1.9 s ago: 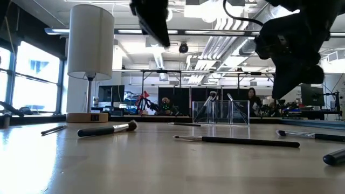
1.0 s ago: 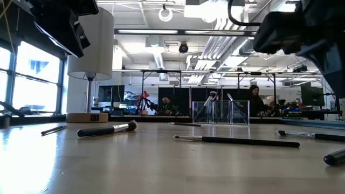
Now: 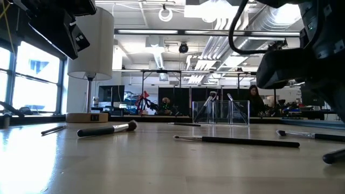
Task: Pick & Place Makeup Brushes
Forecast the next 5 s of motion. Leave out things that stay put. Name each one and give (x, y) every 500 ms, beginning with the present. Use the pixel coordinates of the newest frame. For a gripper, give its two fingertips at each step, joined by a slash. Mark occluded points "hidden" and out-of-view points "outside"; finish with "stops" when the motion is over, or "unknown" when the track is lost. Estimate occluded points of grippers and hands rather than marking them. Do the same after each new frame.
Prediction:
thick black-handled makeup brush: (337, 156) hidden hidden (325, 135) (288, 109) (250, 83) (229, 83) (222, 99) (223, 108) stops
robot's left gripper: (75, 55)/(75, 55) (74, 57)/(74, 57) (74, 57)/(74, 57) (74, 57)/(74, 57) (85, 47)/(85, 47) (111, 49)/(111, 49) (121, 53)/(121, 53) (121, 54)/(121, 53) (123, 52)/(126, 48) (107, 74)/(113, 70) (63, 108)/(73, 107)
robot's right gripper: outside outside (342, 153)/(343, 153) (305, 126)/(305, 126) (257, 64)/(257, 64) (233, 55)/(233, 55) (227, 68)/(227, 68) (218, 83)/(219, 83) (216, 68)/(217, 69) (221, 72)/(221, 72) (222, 76)/(222, 76)

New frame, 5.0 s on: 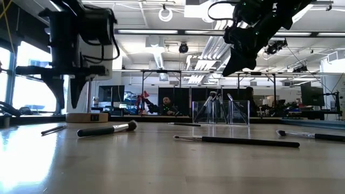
slim black makeup brush: (54, 130) (58, 129) (62, 129) (53, 129) (122, 74) (175, 18) (187, 20) (198, 22) (210, 34) (221, 62) (233, 90)
robot's left gripper: (63, 108)/(73, 107) (57, 124)/(67, 125) (62, 127)/(71, 128) (73, 126)/(73, 126) (136, 70)/(136, 70) (181, 9)/(181, 9) outside outside (194, 13)/(199, 6) (174, 26)/(180, 20) (168, 43)/(174, 37)
robot's right gripper: (222, 76)/(222, 76) (223, 75)/(223, 76) (223, 76)/(223, 76) (223, 76)/(223, 76) (217, 70)/(218, 71) (195, 12)/(194, 20) outside/(191, 6) (192, 7)/(192, 7) (196, 33)/(196, 33) (215, 67)/(215, 68) (224, 84)/(225, 84)

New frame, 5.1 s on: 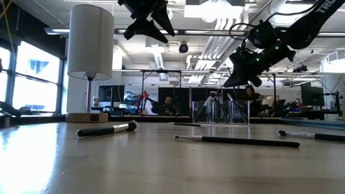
slim black makeup brush: (235, 96) (236, 101) (236, 106) stops
blending brush with long silver ferrule: (315, 136) (315, 136) (315, 136) (315, 136) (315, 136) (315, 136) (316, 136) (289, 112) (220, 70) (197, 88) (198, 94)
robot's left gripper: (168, 43)/(174, 37) (152, 55)/(158, 51) (122, 57)/(122, 57) (104, 25)/(104, 25) (91, 27)/(91, 27) (86, 34)/(86, 34) (89, 39)/(89, 39) (93, 39)/(93, 39) (105, 42)/(105, 42) (108, 44)/(108, 44) (107, 45)/(107, 45)
robot's right gripper: (224, 86)/(224, 87) (224, 81)/(226, 83) (234, 60)/(234, 60) (229, 54)/(229, 54) (263, 93)/(265, 93) (279, 123)/(284, 123) (284, 138)/(289, 138) (248, 105)/(248, 105) (206, 57)/(206, 57) (192, 73)/(192, 73) (193, 84)/(194, 85)

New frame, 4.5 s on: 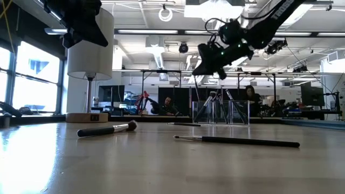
blending brush with long silver ferrule: (197, 88) (198, 94) (199, 100) (201, 107) stops
large fluffy powder brush: (107, 129) (107, 129) (107, 129) (107, 129) (107, 129) (107, 129) (108, 130) (133, 113) (158, 93) (188, 67) (210, 71)
robot's left gripper: (108, 44)/(108, 44) (107, 45)/(107, 45) (110, 48)/(110, 48) (127, 48)/(132, 43) (134, 66)/(140, 62) (127, 101)/(134, 100) (124, 127)/(132, 127) (132, 134)/(133, 134) (177, 82)/(177, 82) (201, 41)/(201, 41) (210, 54)/(210, 54)
robot's right gripper: (192, 73)/(192, 73) (193, 84)/(194, 85) (203, 70)/(205, 72) (224, 61)/(224, 61) (267, 72)/(267, 72) (279, 74)/(279, 74) (279, 72)/(278, 72) (276, 71)/(276, 71) (273, 70)/(273, 70) (275, 110)/(275, 110) (253, 89)/(253, 89)

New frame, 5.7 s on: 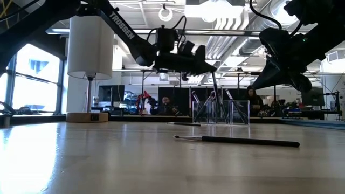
large fluffy powder brush: (216, 87) (215, 93) (214, 98) (215, 103) (215, 103) (215, 103) (215, 103) (215, 103) (216, 103) (219, 102) (224, 105)
robot's left gripper: (215, 69)/(215, 69) (214, 73)/(215, 72) (214, 72)/(216, 70) (215, 65)/(219, 60) (190, 67)/(190, 67) (150, 62)/(150, 62) (111, 52)/(111, 52) (94, 62)/(94, 62) (91, 64)/(91, 64) stops
robot's right gripper: (252, 88)/(252, 88) (252, 89)/(252, 89) (253, 89)/(253, 89) (254, 90)/(254, 90) (254, 90)/(254, 90) (245, 79)/(245, 79) (187, 67)/(187, 67) (169, 93)/(169, 93) (168, 110)/(170, 110) (173, 118)/(177, 119) (170, 106)/(173, 106)

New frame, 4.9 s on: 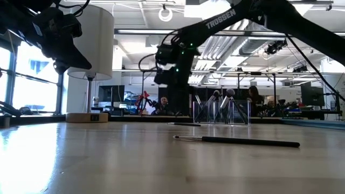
thin small-tipped detail brush: (184, 124) (184, 124) (180, 124) (177, 125) (174, 125) (168, 125) (163, 126) (175, 127) (191, 127) stops
robot's right gripper: (170, 110)/(173, 111) (173, 111)/(174, 111) (195, 127)/(195, 127) (194, 125)/(194, 125) (187, 122)/(187, 122) (174, 122)/(175, 122) (179, 125)/(179, 126) (194, 126)/(194, 126) (213, 124)/(213, 124) (216, 124)/(217, 124) (161, 106)/(164, 107)

